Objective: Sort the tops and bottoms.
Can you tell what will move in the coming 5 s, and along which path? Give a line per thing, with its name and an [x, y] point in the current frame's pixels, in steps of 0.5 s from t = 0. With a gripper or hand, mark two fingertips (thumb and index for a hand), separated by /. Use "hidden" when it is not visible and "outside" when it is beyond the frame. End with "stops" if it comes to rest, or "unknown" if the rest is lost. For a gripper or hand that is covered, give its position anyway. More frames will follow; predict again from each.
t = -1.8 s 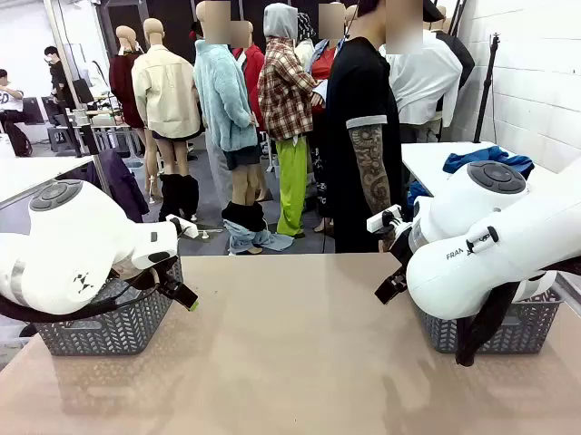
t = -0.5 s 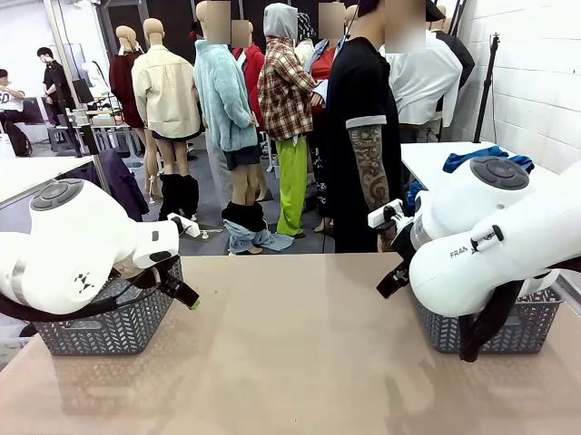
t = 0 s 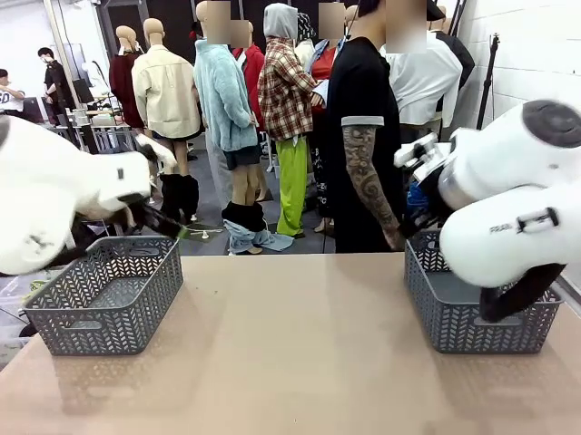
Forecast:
white perforated plastic basket: hidden [484, 190] [484, 190] [418, 205] [352, 220] [298, 233] [294, 239] [287, 237] [287, 270] [278, 220] [279, 178]
green shorts: hidden hidden hidden hidden hidden hidden hidden [287, 249] [280, 277] [276, 285] [274, 283]
bright blue garment: hidden [488, 165] [488, 165] [423, 177] [358, 190] [306, 206] [307, 240] [349, 301] [354, 311] stops
navy garment: hidden [495, 178] [495, 178] [420, 191] [345, 205] [283, 218] [273, 229] [263, 295] [266, 311] stops
black garment: hidden hidden hidden hidden hidden hidden hidden [276, 254] [271, 273] [264, 277] [261, 274]
hand on the left: [409, 246]/[408, 257] [488, 193]/[494, 199] [507, 188]/[505, 198] [414, 198]/[412, 208] [322, 208]/[319, 218] [246, 219]/[244, 229] [236, 236]/[237, 246] [222, 241]/[221, 253] [233, 265]/[221, 276] [216, 205]/[204, 225] [223, 163]/[213, 184]
hand on the right: outside [444, 159]/[445, 166] outside outside outside [346, 206]/[352, 220] [345, 200]/[352, 229] [343, 212]/[354, 243] [347, 258]/[357, 275] [346, 199]/[356, 221] [338, 154]/[348, 177]
robot's left gripper: [183, 235]/[153, 215] [76, 212]/[38, 202] outside stops
robot's right gripper: [439, 213]/[405, 234] [534, 169]/[485, 180] outside/[530, 184] stops

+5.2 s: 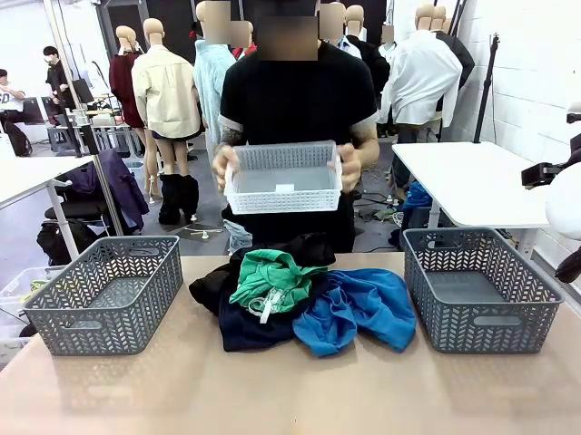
white perforated plastic basket: [283, 178] [280, 191] [277, 205] [316, 202] [376, 194] [460, 185] [479, 188] stops
hand on the left: [237, 166]/[226, 183] [235, 180]/[225, 195] [233, 194]/[224, 207] [274, 191]/[267, 205] [348, 186]/[344, 200] [484, 189]/[484, 199] [467, 198]/[468, 208] [290, 237]/[286, 251] [256, 246]/[251, 260] [254, 245]/[249, 259] [259, 245]/[253, 259]
hand on the right: [334, 159]/[343, 178] [330, 174]/[337, 190] [325, 190]/[332, 202] [351, 186]/[360, 193] [393, 176]/[404, 178] [456, 166]/[462, 164] [451, 179]/[459, 176] [388, 237]/[396, 239] [362, 252]/[370, 259] [355, 253]/[363, 263] [357, 252]/[365, 263]
robot's left gripper: outside outside outside outside outside outside outside outside outside [78, 218]/[46, 201] [180, 236]/[161, 208]

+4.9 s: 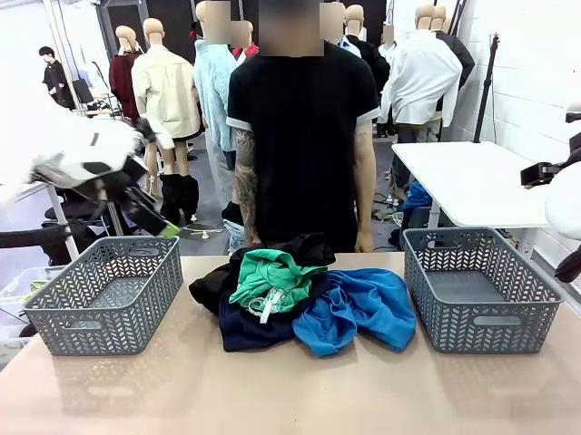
green shorts: [274, 283] [274, 283] [274, 283] [274, 283] [274, 283] [274, 283] [274, 284] [274, 284] [274, 285] [289, 282] [296, 263]
robot's left gripper: [172, 232]/[152, 205] [168, 225]/[148, 198] [217, 235]/[206, 209] [244, 254]/[241, 234] [254, 268]/[252, 245] [255, 274]/[256, 250] [256, 273]/[257, 256] [259, 268]/[259, 262] [261, 265]/[261, 264] [269, 232]/[269, 232] [290, 157]/[290, 157]

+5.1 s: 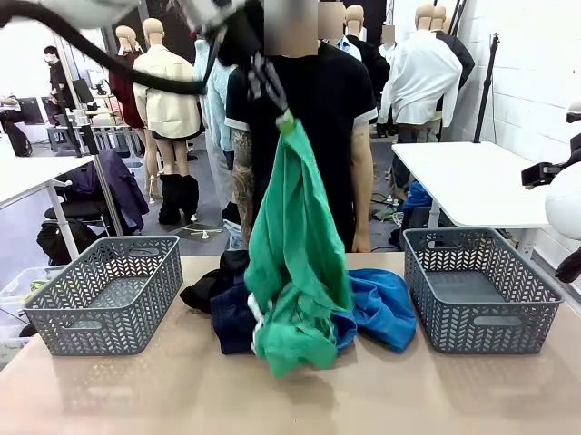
green shorts: [297, 258] [316, 236] [335, 213] [330, 186] [343, 195] [343, 201] [340, 192] [341, 201] [343, 188] [340, 198] [350, 192]
hand on the left: [257, 245]/[251, 259] [257, 245]/[252, 259] [258, 246]/[252, 259] [255, 247]/[250, 259] [242, 249]/[237, 262] [243, 249]/[238, 262] [255, 247]/[249, 260] [255, 247]/[250, 260] [247, 248]/[241, 261] [248, 248]/[242, 261] [255, 247]/[250, 260]
hand on the right: [354, 252]/[362, 263] outside outside [423, 209]/[433, 216] [435, 169]/[449, 169] [430, 172]/[444, 175] [436, 175]/[448, 179] [437, 177]/[449, 179] [429, 178]/[440, 181] [427, 179]/[438, 182] [433, 179]/[443, 183]
robot's left gripper: [295, 137]/[295, 137] [334, 12]/[334, 12] outside outside outside outside outside outside outside outside outside

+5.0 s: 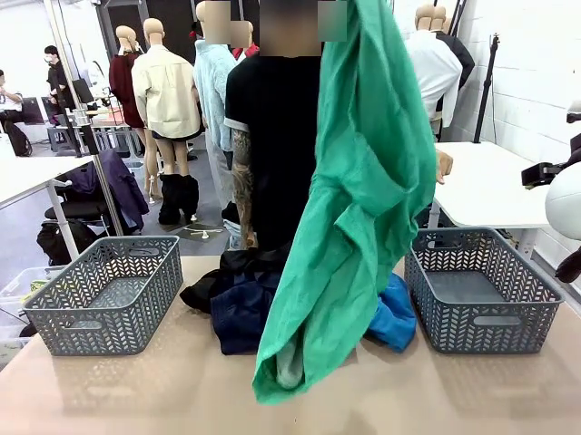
green shorts: [350, 192] [388, 182] [425, 173] [463, 163] [463, 165] [464, 176] [471, 230] [470, 250] [467, 262] [465, 268] [466, 269]
robot's left gripper: outside outside outside outside outside [495, 1]/[495, 1] [487, 111]/[487, 111] [449, 175]/[449, 175] [443, 212]/[443, 212] [439, 241]/[439, 241] [441, 251]/[436, 246]

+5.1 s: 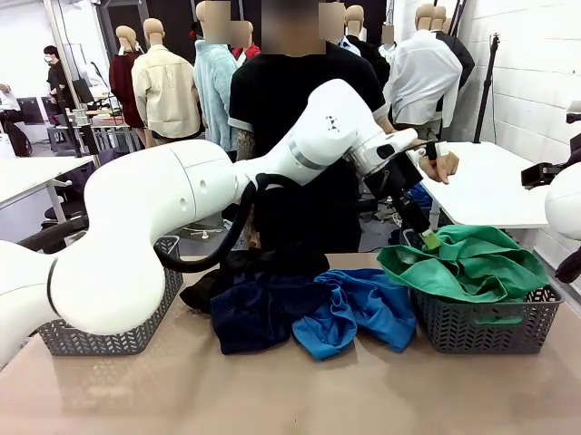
hand on the right: [437, 179]/[448, 183] [436, 179]/[446, 183] [433, 181]/[443, 186] [415, 196]/[426, 204] [361, 250]/[371, 260] stops
robot's left gripper: [439, 249]/[434, 244] [416, 214]/[409, 204] [426, 229]/[419, 219] [392, 214]/[387, 200] [300, 180]/[293, 166] [225, 195]/[210, 181] [204, 181]/[183, 164] [188, 186]/[166, 171] [116, 227]/[86, 224] [113, 230]/[82, 228] [114, 231]/[83, 228]
robot's right gripper: outside/[530, 185] outside/[530, 184] outside/[530, 184] outside/[530, 184] outside/[530, 184] outside/[530, 184] outside/[530, 184] outside/[530, 184] outside/[530, 184] [558, 139]/[507, 144] [454, 67]/[408, 83]

